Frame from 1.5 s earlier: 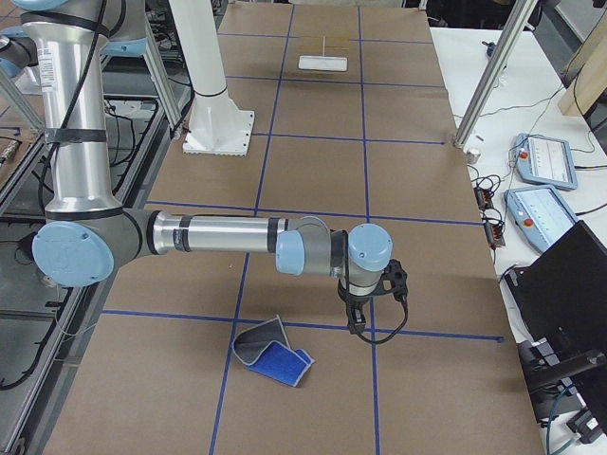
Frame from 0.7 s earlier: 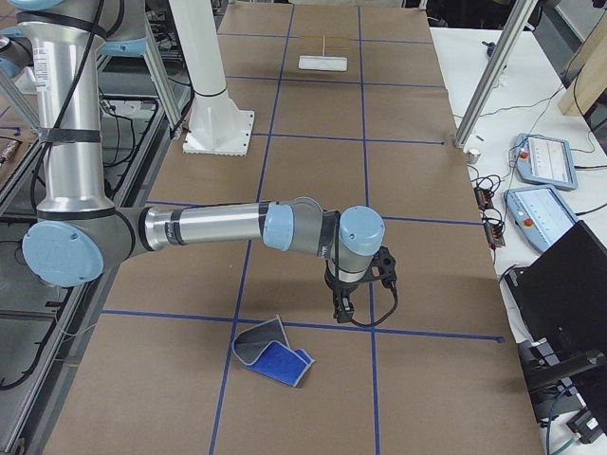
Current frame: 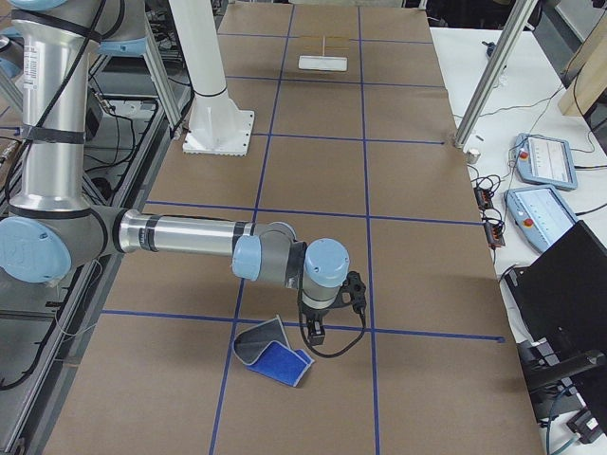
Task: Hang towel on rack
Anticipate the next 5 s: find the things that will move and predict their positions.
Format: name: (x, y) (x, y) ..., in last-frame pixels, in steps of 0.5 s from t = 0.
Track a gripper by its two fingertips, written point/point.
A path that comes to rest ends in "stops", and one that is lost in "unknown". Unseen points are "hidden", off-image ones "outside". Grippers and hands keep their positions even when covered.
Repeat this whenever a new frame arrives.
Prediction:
blue and grey towel: (271, 353) hidden hidden hidden hidden hidden (273, 353) (284, 340) (313, 290) (343, 240) (366, 191)
right gripper: (316, 344)/(316, 339) (310, 357)/(311, 350) (305, 369)/(306, 361) (299, 382)/(301, 373) (304, 380)/(306, 371) (310, 376)/(311, 368) (315, 372)/(316, 366) (324, 350)/(324, 346) (344, 282)/(344, 279) (364, 215)/(364, 212) (380, 151)/(380, 148)

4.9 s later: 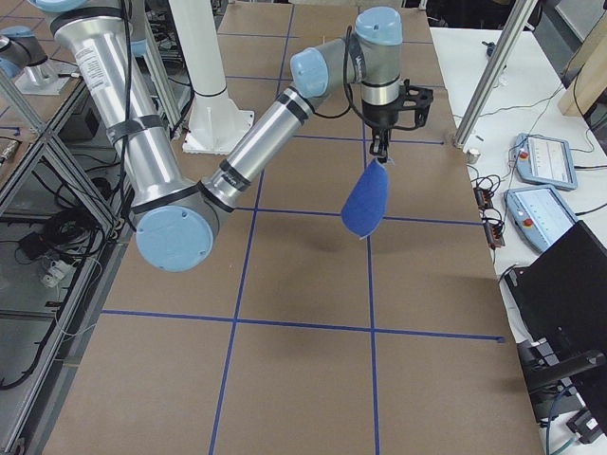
blue and grey towel: (366, 200) (365, 153) (364, 106) (365, 86) (367, 74) (369, 62) (374, 50) (379, 43) stops
right gripper: (380, 161)/(380, 158) (377, 112)/(377, 108) (374, 62)/(374, 58) (376, 42)/(376, 38) (379, 30)/(379, 27) (382, 19)/(382, 16) (383, 7)/(383, 5) outside outside outside outside
left gripper: outside outside outside outside outside (348, 63)/(360, 49) (351, 64)/(362, 49) (354, 64)/(365, 49) (358, 61)/(368, 46) stops

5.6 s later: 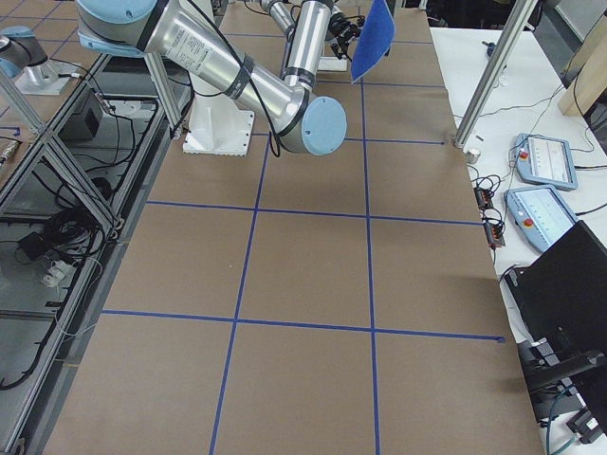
blue and grey towel: (374, 40) (373, 45) (371, 50) (371, 53) hidden hidden hidden hidden (320, 34) (319, 36) (320, 41)
right gripper: outside outside outside outside outside outside (377, 77)/(369, 72) (377, 79)/(369, 73) (377, 81)/(369, 76) (377, 86)/(369, 81) (377, 99)/(370, 95)
left gripper: (354, 61)/(364, 46) (355, 54)/(363, 44) (357, 48)/(361, 42) (354, 40)/(357, 36) (346, 30)/(349, 27) (338, 20)/(341, 18) (331, 14)/(333, 12) (325, 14)/(327, 12) stops

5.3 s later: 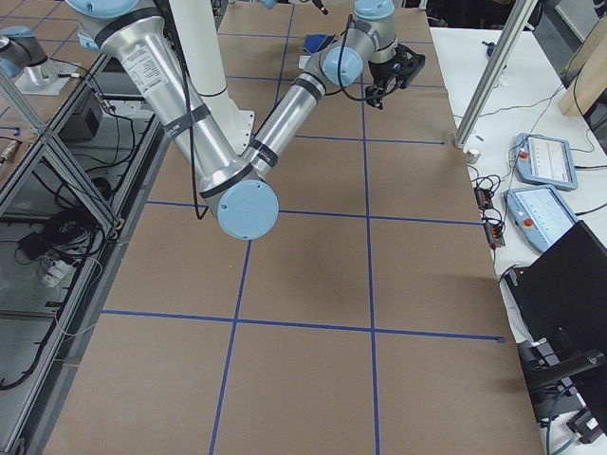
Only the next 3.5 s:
right gripper: (377, 108)/(370, 103) (374, 148)/(369, 143) (371, 188)/(368, 183) (365, 221)/(363, 216) (354, 246)/(354, 241) (351, 251)/(351, 246) stops

